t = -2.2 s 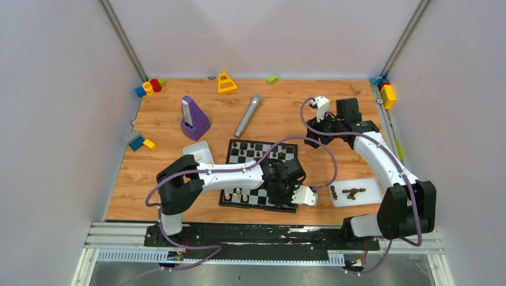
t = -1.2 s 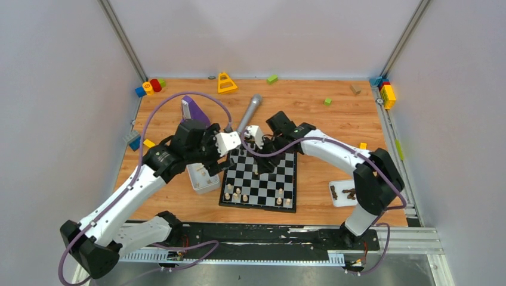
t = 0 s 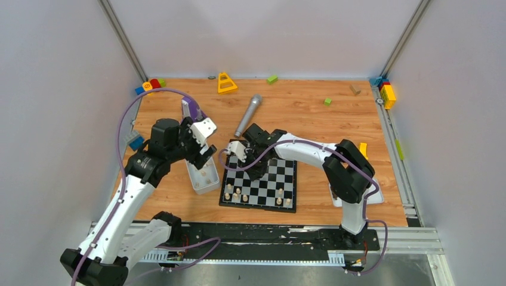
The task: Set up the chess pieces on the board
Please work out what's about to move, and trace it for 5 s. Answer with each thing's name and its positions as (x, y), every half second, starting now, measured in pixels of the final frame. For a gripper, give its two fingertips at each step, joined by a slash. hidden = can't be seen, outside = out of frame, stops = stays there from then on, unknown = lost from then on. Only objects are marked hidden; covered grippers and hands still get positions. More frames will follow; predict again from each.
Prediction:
robot's left gripper: (197, 135)/(212, 153) (187, 133)/(205, 149) (187, 133)/(205, 149) (188, 133)/(205, 149) (188, 134)/(205, 150) (193, 137)/(208, 155) (219, 157)/(224, 172) (233, 176)/(234, 189) (232, 180)/(233, 189) (232, 183)/(232, 189) (231, 185)/(232, 190)
robot's right gripper: (252, 180)/(252, 178) (246, 189)/(246, 187) (246, 191)/(246, 189) (245, 193)/(246, 190) (244, 190)/(245, 182) (245, 178)/(246, 170) (270, 162)/(273, 156) (283, 153)/(286, 147) stops

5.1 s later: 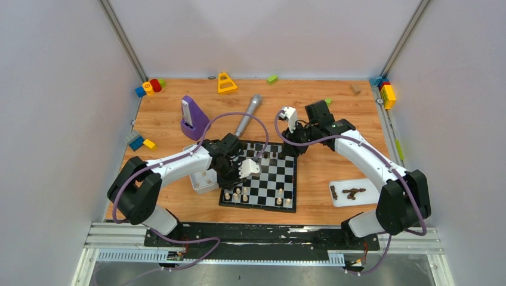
light wooden pawn: hidden hidden hidden hidden hidden hidden hidden (198, 162) hidden hidden (255, 190)
robot's left gripper: (231, 186)/(232, 190) (231, 187)/(231, 191) (231, 172)/(233, 186) (202, 150)/(209, 162) (199, 161)/(205, 171) (202, 167)/(205, 172) (203, 171)/(204, 173) (212, 158)/(213, 160) (245, 178)/(245, 180) (258, 189)/(257, 191) (258, 188)/(258, 190)
robot's right gripper: (282, 154)/(285, 149) (282, 154)/(285, 149) (282, 154)/(285, 150) (282, 154)/(285, 150) (282, 155)/(285, 150) (282, 155)/(285, 150) (282, 155)/(285, 151) (282, 155)/(286, 151) (291, 149)/(295, 145) (294, 146)/(298, 143) (294, 146)/(298, 143)

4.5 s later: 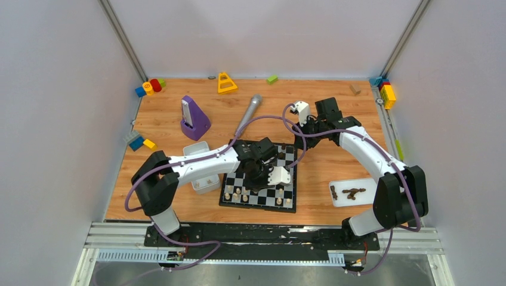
tall light wooden chess piece: hidden hidden hidden hidden (196, 160) hidden hidden hidden (191, 153) (231, 149) (266, 170)
robot's left gripper: (258, 189)/(257, 191) (258, 188)/(258, 190) (257, 189)/(257, 192) (257, 185)/(256, 195) (241, 157)/(243, 169) (197, 150)/(203, 160) (194, 152)/(198, 161) (195, 156)/(198, 163) (198, 150)/(199, 152) (229, 145)/(230, 148) (268, 171)/(268, 174)

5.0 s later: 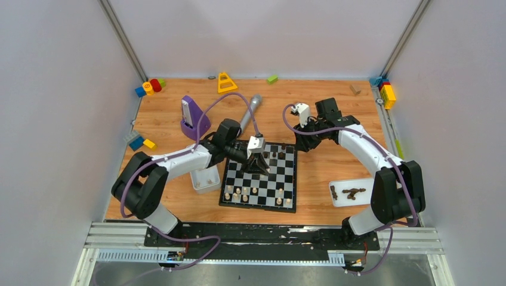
tall light wooden chess piece: (269, 171) (270, 175) (270, 179) (271, 182) hidden hidden hidden hidden hidden hidden hidden
robot's left gripper: (270, 172)/(269, 174) (275, 178)/(274, 182) (275, 175)/(272, 185) (257, 157)/(256, 173) (213, 141)/(223, 161) (206, 141)/(218, 161) (200, 141)/(214, 160) (193, 140)/(209, 156) (185, 139)/(202, 154) stops
robot's right gripper: (295, 149)/(299, 145) (295, 149)/(299, 145) (295, 149)/(299, 145) (285, 159)/(290, 152) (268, 183)/(272, 173) (270, 183)/(271, 179) (270, 181)/(270, 178) (264, 195)/(264, 192) (254, 200)/(254, 196) stops

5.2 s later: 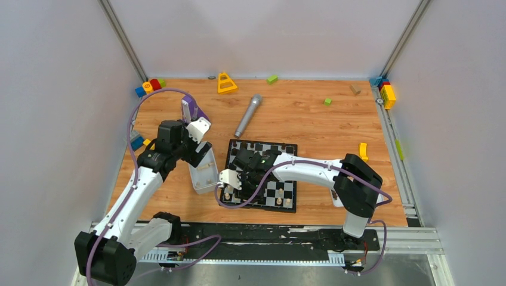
tall light wooden chess piece: (204, 167) hidden hidden hidden hidden (235, 142) (246, 141) hidden hidden hidden (263, 133)
robot's left gripper: (183, 139)/(201, 153) (192, 144)/(205, 161) (198, 159)/(204, 172) (200, 161)/(202, 166) (199, 159)/(200, 161) (224, 144)/(225, 146) (242, 143)/(243, 146) (244, 144)/(244, 146) (243, 144)/(244, 146) (241, 137)/(246, 152) (243, 123)/(251, 144)
robot's right gripper: (252, 203)/(251, 195) (252, 194)/(252, 181) (268, 180)/(270, 168) (268, 179)/(270, 168) (268, 178)/(271, 167) (258, 156)/(262, 147) (251, 143)/(255, 136) (248, 143)/(250, 140) (245, 145)/(247, 143) (249, 143)/(249, 142) (267, 134)/(267, 133)

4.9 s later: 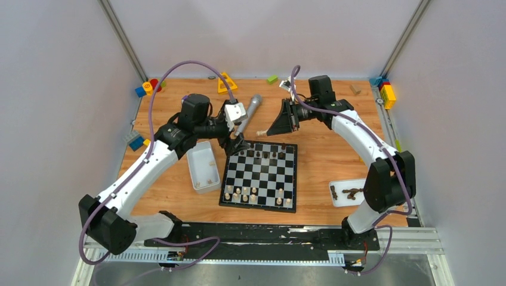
tall light wooden chess piece: (263, 133) (264, 132) (265, 131) (265, 131) (266, 136) (268, 155) (266, 172) (264, 179) stops
robot's left gripper: (242, 124)/(250, 146) (259, 123)/(260, 140) (264, 127)/(263, 139) (264, 129)/(263, 135) (263, 133)/(263, 135) (261, 147)/(261, 149) (264, 168)/(264, 170) (264, 177)/(264, 180) (265, 175)/(264, 182) (259, 161)/(257, 180) (210, 134)/(222, 153)
robot's right gripper: (267, 133)/(267, 133) (270, 133)/(269, 132) (270, 131)/(269, 130) (270, 131)/(269, 130) (270, 133)/(269, 132) (295, 128)/(297, 123) (320, 125)/(325, 120) (321, 126)/(326, 121) (321, 126)/(326, 121) (321, 126)/(326, 121) (280, 163)/(286, 153)

